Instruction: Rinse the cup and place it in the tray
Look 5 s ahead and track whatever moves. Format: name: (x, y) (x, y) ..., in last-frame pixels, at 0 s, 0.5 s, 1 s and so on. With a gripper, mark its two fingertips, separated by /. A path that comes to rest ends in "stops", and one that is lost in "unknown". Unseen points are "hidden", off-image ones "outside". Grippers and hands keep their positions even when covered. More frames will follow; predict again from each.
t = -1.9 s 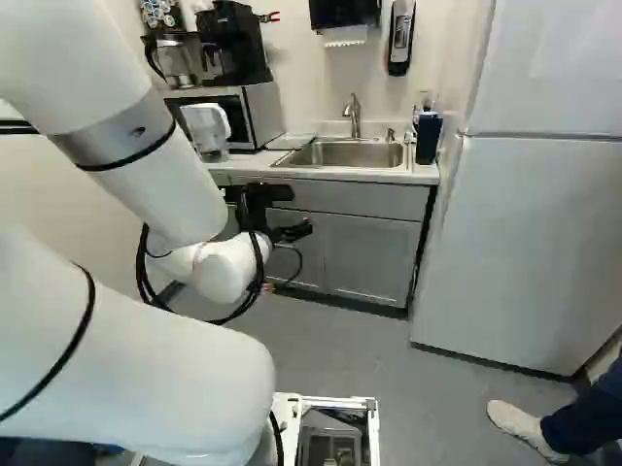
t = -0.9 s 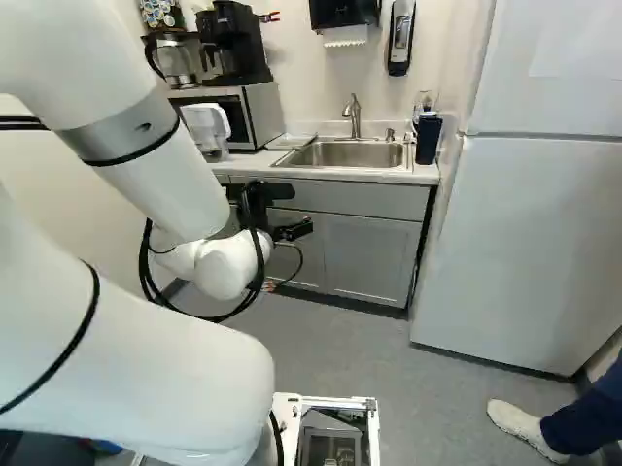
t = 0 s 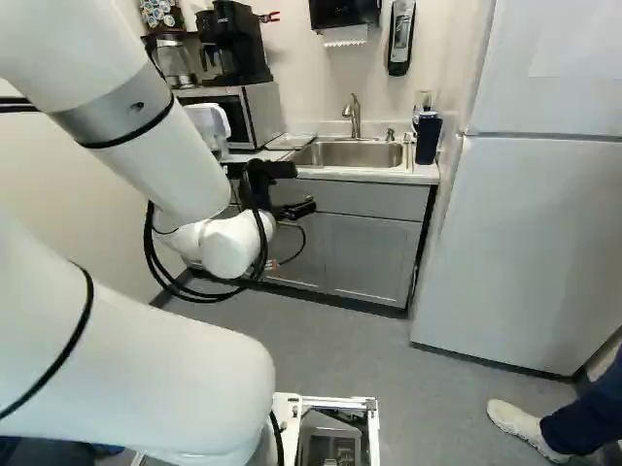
black gripper with orange tips: (314, 204)/(266, 201) (315, 189)/(268, 187) (317, 175)/(269, 173) (317, 163)/(270, 161) (318, 150)/(270, 149) (319, 138)/(270, 137) (319, 127)/(270, 127) (319, 117)/(270, 117) (318, 107)/(270, 108) (318, 98)/(269, 99) (317, 89)/(269, 91)

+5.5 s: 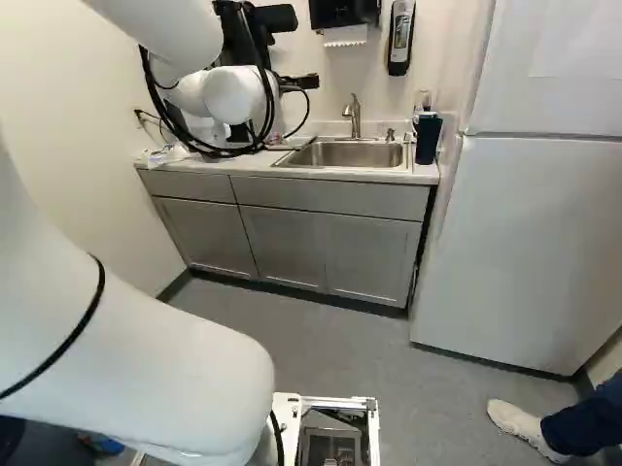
metal faucet handle: (354, 101) (354, 101) (354, 101) (353, 101) (353, 102) (353, 102) (353, 103) (355, 104) (359, 105) (355, 107) (337, 108)

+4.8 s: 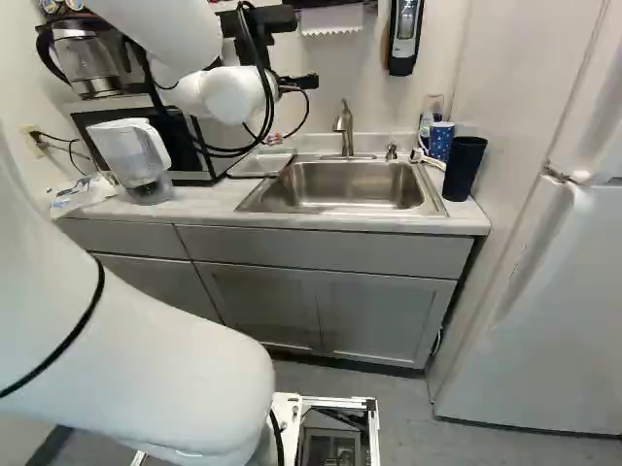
metal faucet handle: (345, 108) (326, 110) (307, 112) (291, 114) (279, 116) stops
black gripper with orange tips: (317, 81)/(268, 83) (317, 81)/(268, 83) (317, 81)/(268, 83) (317, 81)/(268, 83) (317, 81)/(268, 83) (317, 81)/(268, 83) (317, 83)/(270, 84) (318, 86)/(272, 85) (317, 97)/(274, 92) (317, 106)/(276, 98) (318, 110)/(278, 102)

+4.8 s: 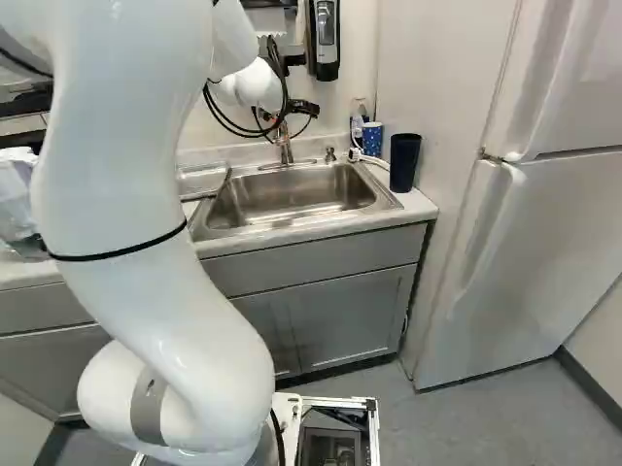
black gripper with orange tips: (318, 111)/(277, 102) (319, 110)/(279, 101) (320, 108)/(280, 100) (321, 104)/(281, 97) (321, 99)/(281, 94) (321, 98)/(281, 93) (321, 98)/(279, 93) (319, 99)/(276, 94) (318, 101)/(273, 96) (314, 106)/(268, 101) (311, 122)/(263, 116)

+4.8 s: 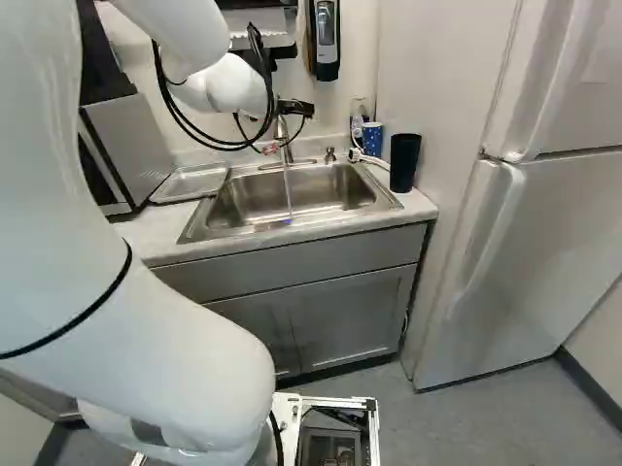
black gripper with orange tips: (312, 113)/(264, 107) (310, 135)/(261, 130) (308, 161)/(260, 159) (306, 180)/(259, 181) (306, 180)/(259, 181) (305, 179)/(257, 177) (302, 177)/(255, 170) (299, 173)/(253, 163) (298, 168)/(254, 154) (299, 162)/(256, 146) (304, 153)/(259, 141)

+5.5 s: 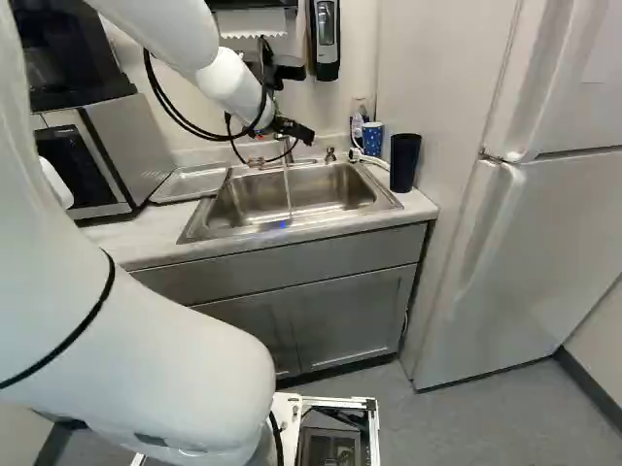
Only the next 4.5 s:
black gripper with orange tips: (310, 143)/(262, 136) (316, 133)/(267, 129) (323, 128)/(273, 125) (331, 118)/(285, 121) (343, 127)/(300, 127) (355, 136)/(315, 133) (369, 148)/(331, 142) (383, 150)/(347, 145) (391, 156)/(356, 149) (392, 166)/(361, 156)

